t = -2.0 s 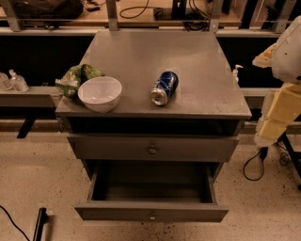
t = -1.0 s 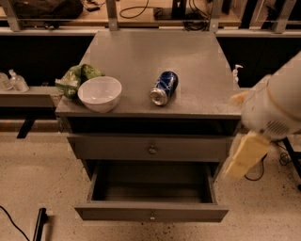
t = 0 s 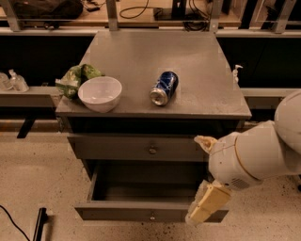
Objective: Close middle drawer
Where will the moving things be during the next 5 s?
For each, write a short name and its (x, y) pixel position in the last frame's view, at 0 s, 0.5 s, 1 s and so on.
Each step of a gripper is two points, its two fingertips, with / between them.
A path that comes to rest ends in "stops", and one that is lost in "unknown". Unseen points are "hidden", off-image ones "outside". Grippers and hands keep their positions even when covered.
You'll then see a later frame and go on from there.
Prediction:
robot gripper: (195, 139)/(190, 222) (177, 164)/(175, 232) (159, 189)/(161, 239) (159, 202)/(162, 239) (160, 207)/(164, 239) (164, 223)/(167, 239) (168, 236)/(169, 239) (165, 234)/(166, 237) (161, 230)/(162, 234) (162, 226)/(163, 230) (163, 224)/(164, 228)

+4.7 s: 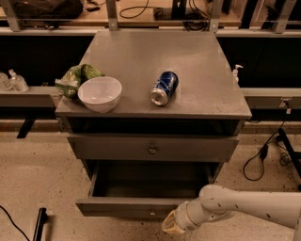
grey drawer with round knob: (152, 191) (152, 191) (152, 190) (152, 188) (152, 187) (152, 185) (152, 183) (152, 182) (152, 180) stops
robot gripper: (162, 226)/(163, 230) (163, 223)/(164, 227) (163, 220)/(164, 223) (163, 215)/(164, 218) (164, 213)/(165, 216) (165, 208)/(166, 211) (166, 203)/(167, 206) (168, 197)/(169, 201) (170, 193)/(170, 195) (170, 190)/(171, 193) (170, 188)/(171, 191)

